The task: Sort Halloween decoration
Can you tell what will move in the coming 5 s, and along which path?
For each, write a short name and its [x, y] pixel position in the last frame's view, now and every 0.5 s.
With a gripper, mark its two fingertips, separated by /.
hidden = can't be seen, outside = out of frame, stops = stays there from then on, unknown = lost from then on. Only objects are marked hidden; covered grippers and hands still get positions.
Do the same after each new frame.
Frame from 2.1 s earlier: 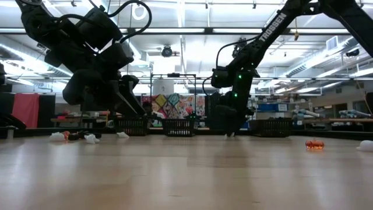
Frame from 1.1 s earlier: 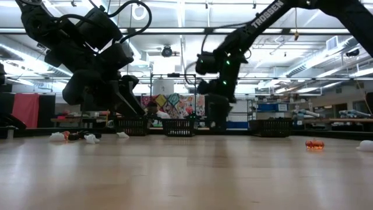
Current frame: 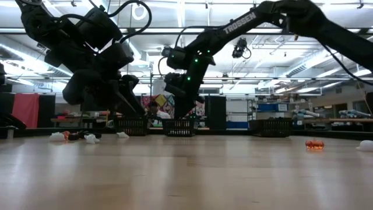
white ghost decoration: [91, 139] [91, 139] [91, 139] [91, 139] [92, 139] [92, 139] [94, 139] [97, 139] [98, 138] [99, 137] [127, 122]
robot's left gripper: [142, 114]/[136, 116] [140, 116]/[134, 118] [132, 124]/[125, 126] [120, 119]/[110, 120] [104, 126]/[92, 129] [95, 145]/[81, 148] [94, 147]/[83, 149] [91, 148]/[87, 149] [93, 142]/[89, 143] [98, 139]/[94, 140] [126, 123]/[124, 125]
robot's right gripper: [174, 120]/[177, 120] [173, 93]/[177, 94] [190, 93]/[194, 93] [207, 103]/[212, 102] [209, 108]/[213, 107] [204, 105]/[207, 105] stops

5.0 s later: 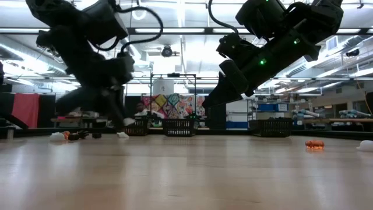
white ghost decoration: [127, 122] [167, 85] hidden hidden hidden hidden hidden hidden hidden hidden hidden
robot's left gripper: [126, 123]/[124, 125] [168, 86]/[168, 88] [178, 99]/[178, 100] [180, 117]/[181, 119] [179, 98]/[182, 101] [143, 113]/[143, 114] [103, 129]/[103, 131] [84, 132]/[84, 134] [86, 130]/[86, 133] [79, 128]/[80, 131] [77, 132]/[77, 134]

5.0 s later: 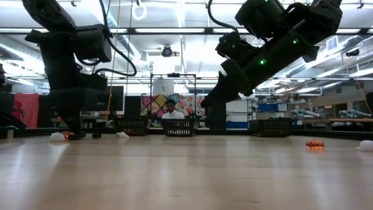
black spider decoration: [76, 135] [76, 134] [105, 119] [133, 106] [175, 96] [214, 98] [240, 101] [257, 106] hidden hidden hidden
robot's left gripper: [77, 132]/[77, 134] [77, 137]/[77, 137] [108, 119]/[108, 119] [136, 109]/[136, 109] [175, 94]/[175, 94] [219, 94]/[219, 94] [248, 98]/[249, 98] [262, 103]/[263, 103] [263, 113]/[267, 113] [264, 96]/[269, 96] [222, 80]/[224, 80]
robot's right gripper: [202, 105]/[206, 105] [202, 106]/[206, 105] [203, 106]/[206, 106] [204, 104]/[207, 104] [244, 74]/[250, 72] [269, 61]/[276, 59] [274, 52]/[282, 51] [274, 52]/[281, 51] [274, 52]/[281, 51] [274, 45]/[281, 43] [261, 50]/[263, 48]

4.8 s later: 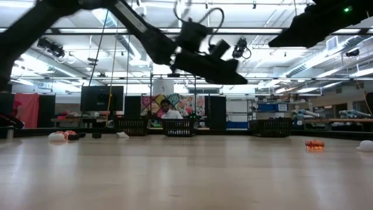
small black decoration: [81, 135] [81, 135] [81, 135] [81, 135] [82, 135] [89, 134] [119, 128] [170, 118] [220, 108] [252, 108] [262, 109]
robot's left gripper: [244, 81]/[248, 81] [157, 88]/[157, 85] [86, 121]/[87, 123] [81, 132]/[86, 134] [78, 135]/[81, 136] [85, 137]/[85, 137] [124, 114]/[124, 114] [180, 109]/[180, 108] [231, 104]/[231, 104] [257, 107]/[257, 107] [261, 112]/[262, 112]
robot's right gripper: [269, 45]/[272, 43] [255, 58]/[256, 57] [237, 67]/[239, 66] [233, 71]/[235, 69] [233, 71]/[235, 69] [232, 70]/[234, 69] [237, 69]/[240, 67] [256, 54]/[263, 51] [265, 49]/[272, 46] [263, 45]/[270, 42] [264, 45]/[271, 42]

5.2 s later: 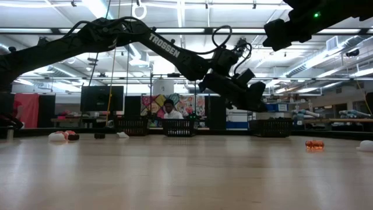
robot's left gripper: [263, 109]/[268, 108] [253, 95]/[258, 95] [228, 82]/[230, 82] [163, 85]/[163, 85] [98, 104]/[96, 105] [84, 107]/[75, 108] [79, 120]/[68, 122] [62, 137]/[45, 139] [62, 139]/[45, 142] [60, 140]/[51, 142] [67, 136]/[63, 137]
robot's right gripper: [264, 45]/[271, 42] [265, 44]/[272, 41] [265, 44]/[272, 40] [249, 51]/[254, 48] [232, 56]/[235, 54] [227, 58]/[228, 58] stops

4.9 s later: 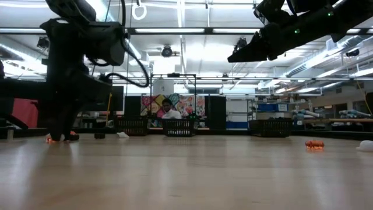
white skull decoration: [56, 137] [83, 128] [135, 109] hidden hidden hidden hidden hidden hidden hidden hidden
white ghost decoration: [122, 135] [122, 135] [122, 135] [122, 135] [122, 135] [122, 135] [122, 135] [122, 135] [122, 135] [124, 135] [133, 127]
robot's left gripper: [61, 139]/[56, 140] [84, 129]/[80, 129] [141, 113]/[140, 114] [180, 87]/[180, 88] [180, 108]/[182, 109] [175, 95]/[177, 97] [131, 120]/[131, 121] [126, 134]/[129, 136] [119, 139]/[121, 141] [121, 139]/[122, 140] [136, 131]/[136, 132]

